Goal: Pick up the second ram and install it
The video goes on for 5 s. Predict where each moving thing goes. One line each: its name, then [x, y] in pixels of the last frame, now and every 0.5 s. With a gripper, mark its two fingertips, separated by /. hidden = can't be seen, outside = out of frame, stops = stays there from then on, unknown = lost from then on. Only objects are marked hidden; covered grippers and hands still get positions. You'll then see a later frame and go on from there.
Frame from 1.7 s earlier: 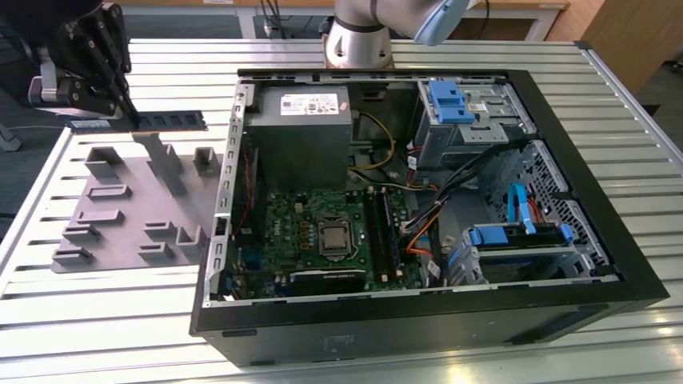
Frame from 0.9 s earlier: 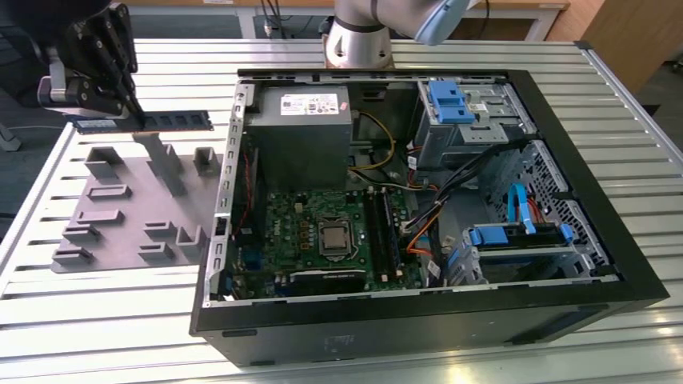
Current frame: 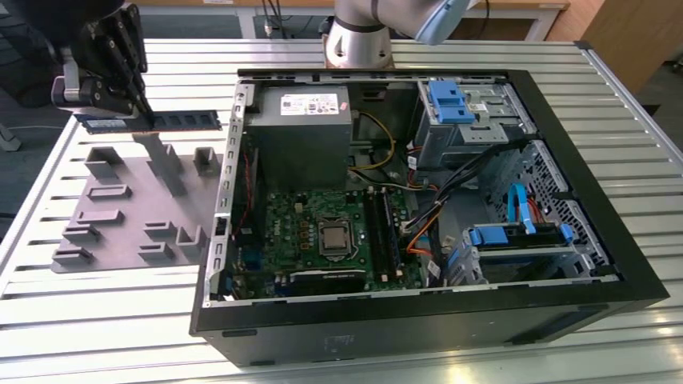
blue RAM stick: [149, 123] [154, 122] [159, 122] [163, 122] [168, 122] [173, 122] [177, 121] [182, 121] [190, 121] [195, 121] [201, 121]
gripper: [147, 129]/[146, 132] [152, 129]/[151, 132] [157, 129]/[156, 132] [161, 129]/[160, 132] [166, 129]/[165, 132] [171, 129]/[170, 132] [175, 129]/[174, 132] [180, 128]/[179, 132] [186, 128]/[185, 131] [192, 128]/[191, 131] [197, 128]/[196, 131]

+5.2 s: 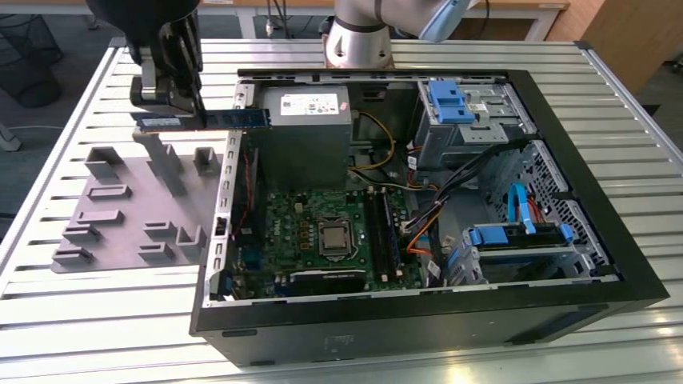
blue RAM stick: [203, 121] [207, 121] [211, 120] [216, 119] [221, 119] [225, 119] [231, 119] [237, 119] [242, 119] [248, 119] [254, 119]
gripper: [199, 128]/[198, 131] [203, 128]/[202, 131] [208, 128]/[207, 131] [212, 128]/[212, 131] [217, 128]/[216, 131] [222, 128]/[221, 131] [227, 127]/[226, 131] [232, 127]/[231, 130] [237, 127]/[237, 130] [244, 127]/[243, 130] [250, 127]/[250, 130]

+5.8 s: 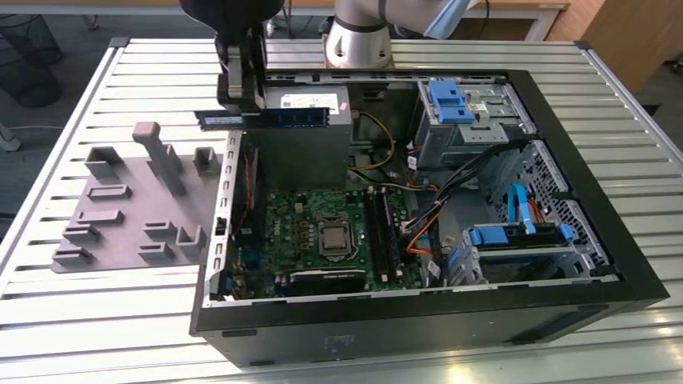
blue RAM stick: [263, 118] [268, 118] [274, 118] [281, 118] [287, 118] [293, 118] [299, 118] [306, 118] [312, 117] [325, 117] [338, 117]
gripper: [257, 127]/[257, 130] [262, 127]/[262, 130] [268, 127]/[268, 130] [274, 126]/[274, 129] [281, 126]/[281, 129] [287, 126]/[287, 129] [293, 126]/[293, 129] [299, 126]/[299, 129] [306, 126]/[306, 129] [315, 126]/[315, 128] [331, 125]/[331, 128]

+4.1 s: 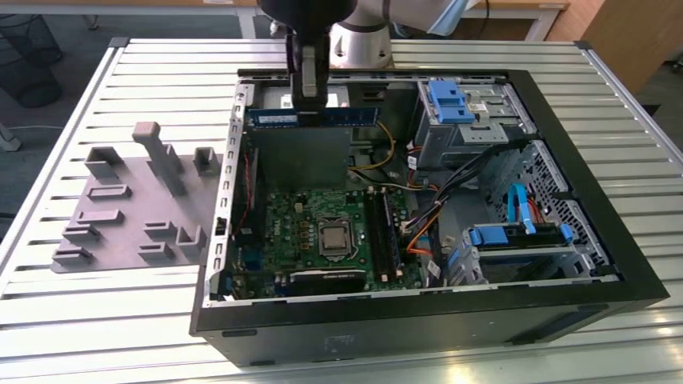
blue RAM stick: [314, 117] [327, 117] [341, 117] [353, 117] [367, 117] [377, 116] [384, 116] [391, 116] [398, 116] [404, 116] [404, 116]
gripper: [307, 126]/[307, 129] [318, 125]/[318, 128] [333, 125]/[333, 128] [344, 125]/[344, 128] [357, 125]/[357, 127] [370, 124]/[370, 127] [381, 124]/[381, 127] [390, 124]/[390, 127] stops

